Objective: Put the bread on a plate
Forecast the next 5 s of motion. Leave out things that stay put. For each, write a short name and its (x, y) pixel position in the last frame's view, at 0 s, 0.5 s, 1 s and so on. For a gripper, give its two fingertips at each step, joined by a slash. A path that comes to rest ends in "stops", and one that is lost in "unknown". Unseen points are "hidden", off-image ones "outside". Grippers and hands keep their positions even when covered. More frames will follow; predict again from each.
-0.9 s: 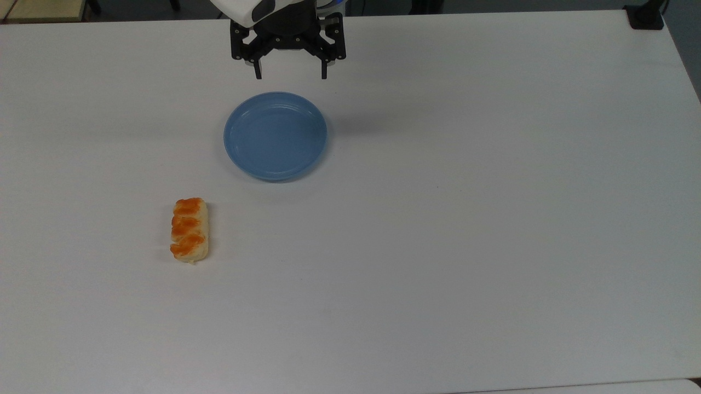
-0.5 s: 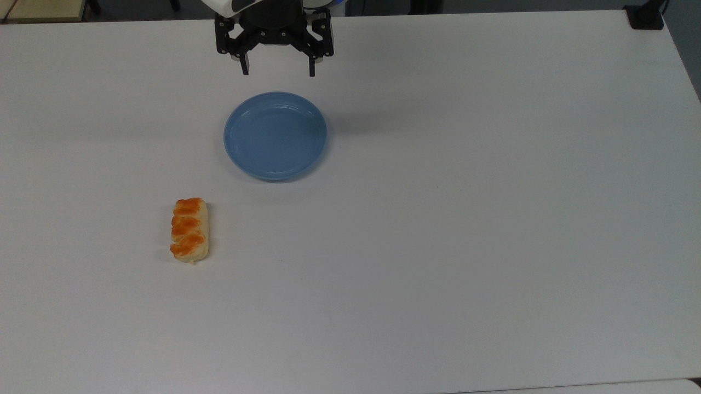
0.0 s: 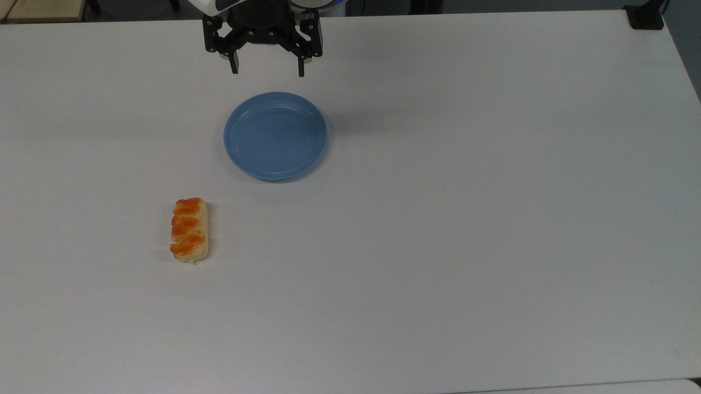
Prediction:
toasted bread loaf: (189, 230) (189, 230) (189, 230) (189, 230) (189, 230) (186, 231) (190, 216) (225, 164) (272, 140) (286, 133) (287, 132)
gripper: (237, 69)/(297, 71) (235, 75)/(294, 77) (216, 95)/(276, 98) (181, 151)/(237, 154) (164, 200)/(216, 205) (158, 227)/(207, 234) (167, 236)/(190, 240) (212, 174)/(226, 174) (266, 139)/(280, 137) (259, 139)/(297, 132) (243, 135)/(295, 134)

